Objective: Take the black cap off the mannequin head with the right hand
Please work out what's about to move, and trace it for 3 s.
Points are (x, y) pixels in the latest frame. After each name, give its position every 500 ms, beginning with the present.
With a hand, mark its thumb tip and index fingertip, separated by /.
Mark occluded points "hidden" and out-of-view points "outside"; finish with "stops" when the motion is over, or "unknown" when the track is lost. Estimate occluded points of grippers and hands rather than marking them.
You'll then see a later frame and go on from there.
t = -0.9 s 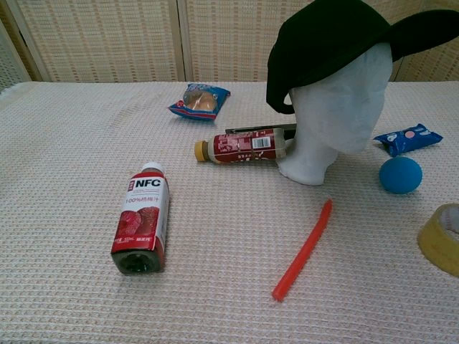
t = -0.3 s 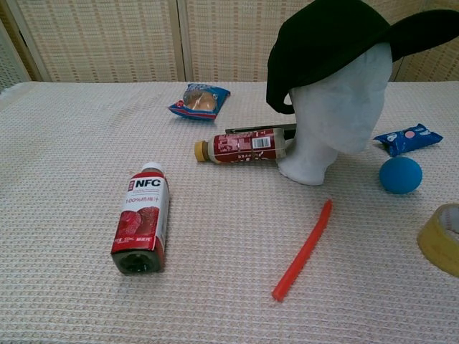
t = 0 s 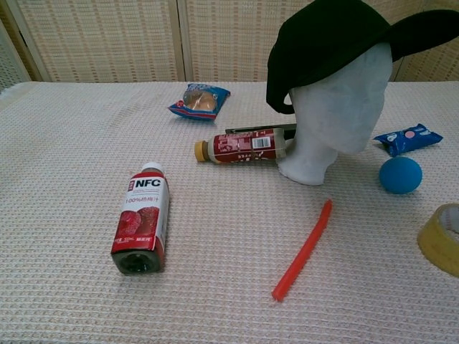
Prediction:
black baseball cap: (343, 44) (343, 44) (343, 44) (358, 37) (372, 15) (414, 31) (429, 74)
black five-fingered hand: outside outside (366, 62)/(406, 2) (381, 43)/(411, 6) outside outside (412, 118)/(435, 61)

